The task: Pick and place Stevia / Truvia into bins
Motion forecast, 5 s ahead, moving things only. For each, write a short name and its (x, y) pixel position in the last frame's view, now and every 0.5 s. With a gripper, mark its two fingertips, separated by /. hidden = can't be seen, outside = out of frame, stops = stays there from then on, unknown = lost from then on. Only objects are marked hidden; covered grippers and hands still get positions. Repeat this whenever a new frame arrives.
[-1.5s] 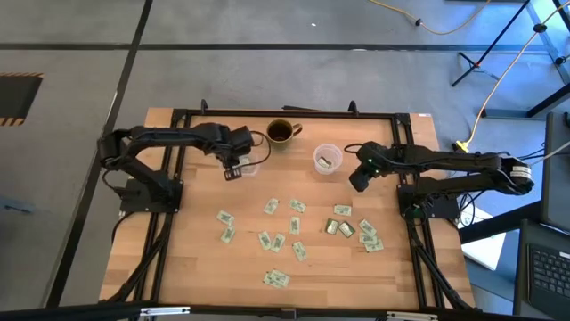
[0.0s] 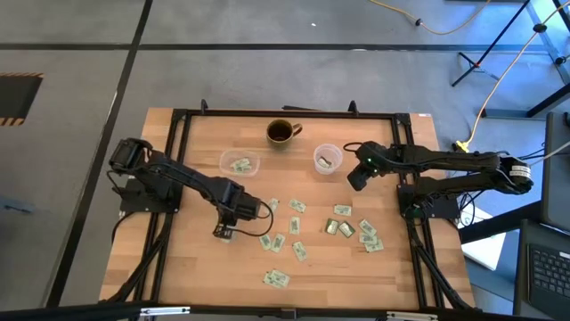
robot's left gripper: (234, 216)/(232, 220) (231, 218)/(230, 222) (230, 215)/(230, 217) (230, 215)/(229, 219) (230, 214)/(230, 214) (240, 185)/(240, 185) (244, 165)/(244, 165) (241, 165)/(242, 166) (240, 178)/(240, 182) (243, 207)/(242, 212) (238, 222)/(237, 226)

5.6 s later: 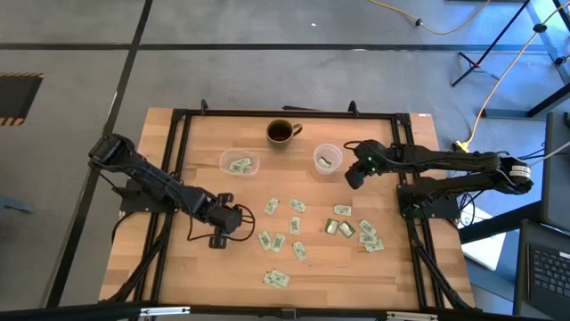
robot's left gripper: (233, 225)/(233, 228) (231, 225)/(231, 227) (232, 227)/(232, 227) (238, 208)/(238, 208) (242, 161)/(242, 161) (241, 155)/(242, 155) stops
robot's right gripper: (350, 168)/(353, 166) (350, 168)/(353, 166) (350, 168)/(353, 166) (350, 168)/(353, 166) (350, 168)/(353, 166) (350, 169)/(353, 166) (353, 171)/(356, 168) (360, 178)/(363, 176) (360, 174)/(363, 172) (359, 177)/(362, 175) (361, 177)/(361, 177)

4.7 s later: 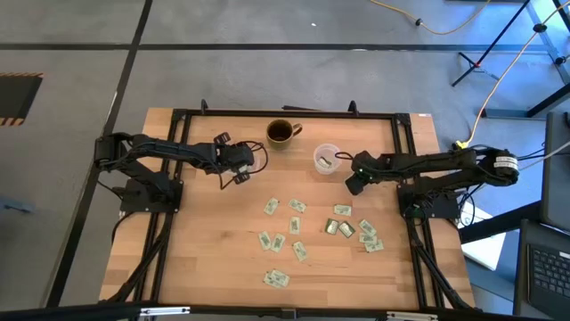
green sweetener packet: hidden hidden hidden (336, 191) (317, 185) (307, 185) (299, 186) (297, 185) (296, 186) (295, 187) (291, 186)
robot's left gripper: (239, 153)/(241, 157) (239, 154)/(241, 157) (240, 155)/(241, 158) (247, 159)/(248, 163) (279, 166)/(279, 170) (291, 177)/(289, 181) (292, 182)/(290, 186) (292, 186)/(291, 189) stops
robot's right gripper: (360, 178)/(362, 176) (361, 177)/(361, 177) (358, 176)/(358, 176) (341, 187)/(341, 187) (317, 178)/(317, 178) (308, 181)/(308, 181) (301, 182)/(301, 182) (299, 181)/(299, 181) (297, 181)/(297, 181) (297, 182)/(297, 182) (300, 185)/(300, 182)

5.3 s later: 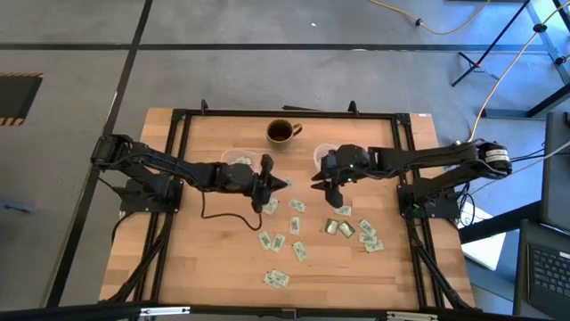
green sweetener packet: (288, 184) hidden hidden hidden hidden (250, 166) (250, 166) (250, 166) (250, 166) hidden hidden
robot's left gripper: (287, 184)/(287, 184) (258, 166)/(258, 166) (243, 166)/(243, 166) (248, 160)/(249, 164) (259, 181)/(259, 185) (268, 203)/(266, 207) (269, 209)/(268, 212) (267, 210)/(267, 210) (263, 204)/(263, 204) (246, 172)/(246, 172) (243, 170)/(243, 170)
robot's right gripper: (311, 188)/(312, 181) (323, 192)/(324, 186) (325, 190)/(327, 183) stops

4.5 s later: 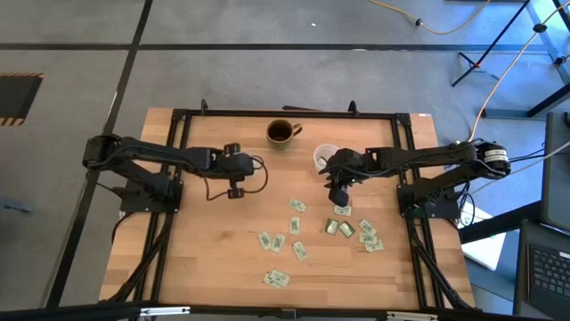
green sweetener packet: (297, 205) (297, 205) (297, 205) (297, 205) (297, 205) (297, 205) (298, 205) (295, 202) (275, 189) (256, 175) (246, 166)
robot's left gripper: (246, 172)/(246, 172) (243, 170)/(243, 170) (250, 165)/(251, 169) (280, 181)/(280, 185) (292, 195)/(290, 199) (295, 200)/(293, 205) (294, 204)/(293, 207) (293, 205)/(293, 205) (277, 182)/(277, 182) (252, 167)/(252, 167) (243, 165)/(243, 165)

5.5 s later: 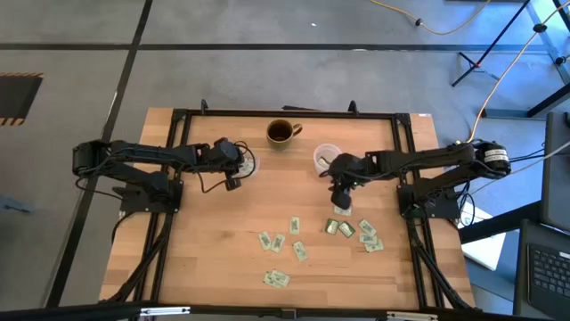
green sweetener packet: (343, 210) (343, 210) hidden hidden hidden (306, 210) (296, 206) (292, 205) (291, 204) (289, 204) hidden
robot's left gripper: (241, 163)/(242, 166) (244, 158)/(246, 161) (246, 158)/(247, 162) (246, 159)/(247, 162) (246, 158)/(247, 161) (261, 171)/(261, 176) (276, 184)/(274, 192) (291, 191)/(288, 198) (291, 201)/(287, 208) (290, 202)/(289, 204) (289, 203)/(289, 203)
robot's right gripper: (329, 190)/(331, 184) (338, 202)/(341, 196) (336, 210)/(338, 203) (338, 212)/(339, 208) (337, 209)/(337, 208) (304, 208)/(304, 207) (291, 205)/(291, 204) (287, 202)/(287, 201) stops

